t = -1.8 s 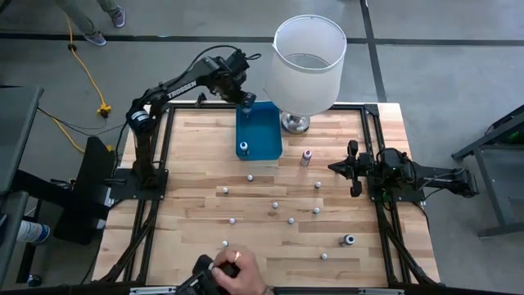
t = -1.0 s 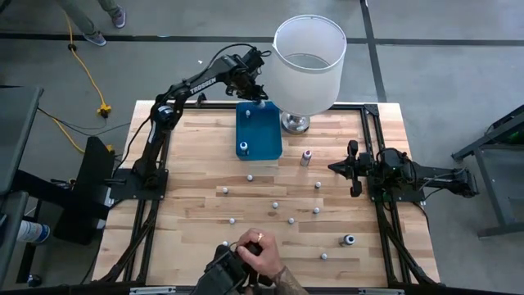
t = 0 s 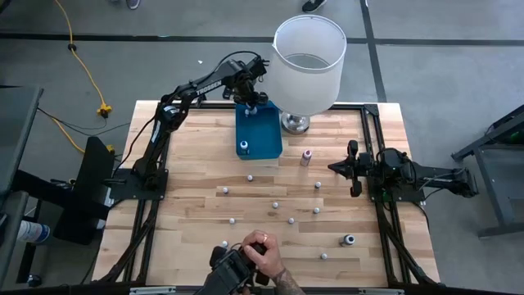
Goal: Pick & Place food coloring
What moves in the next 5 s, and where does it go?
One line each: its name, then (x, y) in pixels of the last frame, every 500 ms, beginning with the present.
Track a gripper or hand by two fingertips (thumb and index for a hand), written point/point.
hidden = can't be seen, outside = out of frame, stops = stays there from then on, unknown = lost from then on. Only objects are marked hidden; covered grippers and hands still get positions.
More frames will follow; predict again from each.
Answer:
hand on the right: (246, 248)/(243, 244) (247, 249)/(244, 245) (247, 249)/(244, 245) (247, 250)/(245, 246) (247, 249)/(244, 245) (245, 247)/(243, 242) (241, 243)/(239, 238) (222, 236)/(220, 232) (190, 244)/(189, 239) (141, 284)/(147, 276) outside
robot's left gripper: (247, 104)/(252, 105) (249, 105)/(255, 106) (250, 105)/(255, 107) (248, 105)/(257, 107) (251, 104)/(261, 107) (252, 99)/(263, 102) (241, 93)/(253, 95) (221, 97)/(234, 99) (200, 89)/(214, 93) (187, 101)/(198, 108) (180, 131)/(189, 140)

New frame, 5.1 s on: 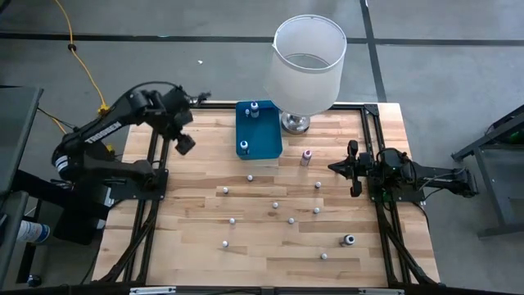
robot's left gripper: (182, 138)/(190, 147) (198, 162)/(204, 172) (211, 177)/(215, 190) (212, 180)/(214, 194) (220, 178)/(220, 192) (227, 182)/(227, 195) (228, 181)/(228, 195) (228, 184)/(228, 193) (228, 187)/(228, 192) (230, 189)/(230, 191) (241, 166)/(242, 167)

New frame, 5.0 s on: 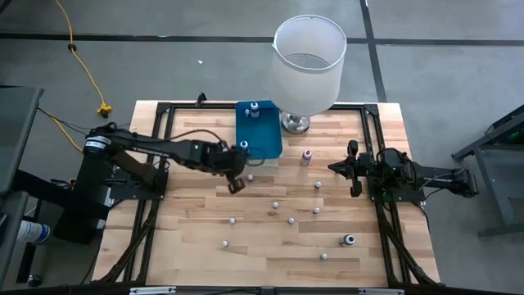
robot's left gripper: (241, 166)/(242, 167) (256, 152)/(256, 153) (268, 146)/(268, 148) (272, 143)/(273, 144) (273, 144)/(274, 145) (273, 144)/(275, 146) (274, 145)/(276, 147) (273, 145)/(276, 147) (273, 145)/(277, 150) (271, 143)/(277, 149) (270, 137)/(275, 143)

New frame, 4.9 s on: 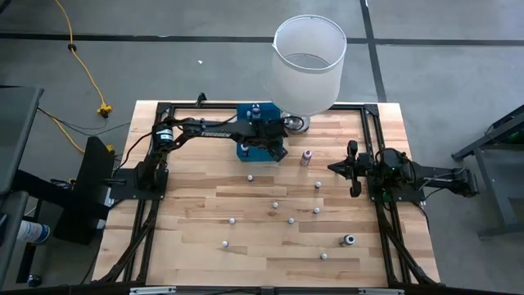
robot's left gripper: (271, 138)/(277, 144) (272, 134)/(278, 140) (290, 146)/(292, 155) (300, 156)/(301, 165) (307, 154)/(308, 164) (309, 147)/(310, 156) (308, 146)/(308, 155) (309, 149)/(309, 158) (308, 151)/(308, 159) (307, 151)/(308, 156) (305, 155)/(306, 160)

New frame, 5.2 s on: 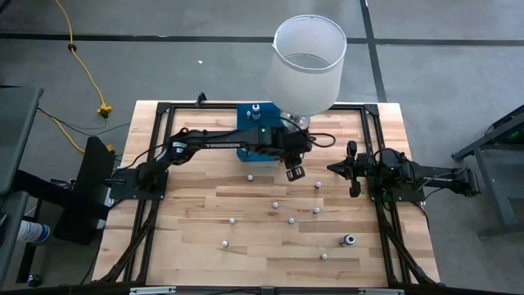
red food coloring bottle: hidden hidden hidden (256, 137) (253, 130) (250, 123) (252, 120) (251, 122) (246, 125) (245, 129) (242, 122)
hand on the right: outside outside outside outside outside outside (224, 293)/(220, 289) outside outside outside (210, 293)/(206, 290)
robot's left gripper: (296, 153)/(298, 158) (281, 148)/(283, 153) (268, 148)/(270, 152) (251, 127)/(254, 131) (246, 114)/(249, 117) (248, 116)/(251, 120) (253, 115)/(255, 119) (251, 118)/(254, 121) (246, 120)/(248, 124) (244, 123)/(245, 127) (240, 117)/(242, 121)

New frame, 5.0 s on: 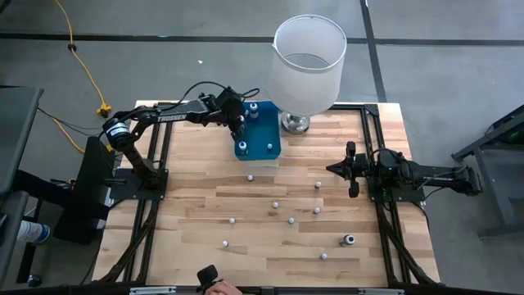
robot's left gripper: (240, 117)/(242, 121) (238, 116)/(241, 121) (239, 111)/(244, 119) (235, 102)/(240, 111) (236, 98)/(241, 108) (251, 135)/(251, 147) (262, 165)/(262, 177) (258, 195)/(257, 206) (231, 218)/(228, 230) (217, 234)/(213, 246) (219, 241)/(214, 253)

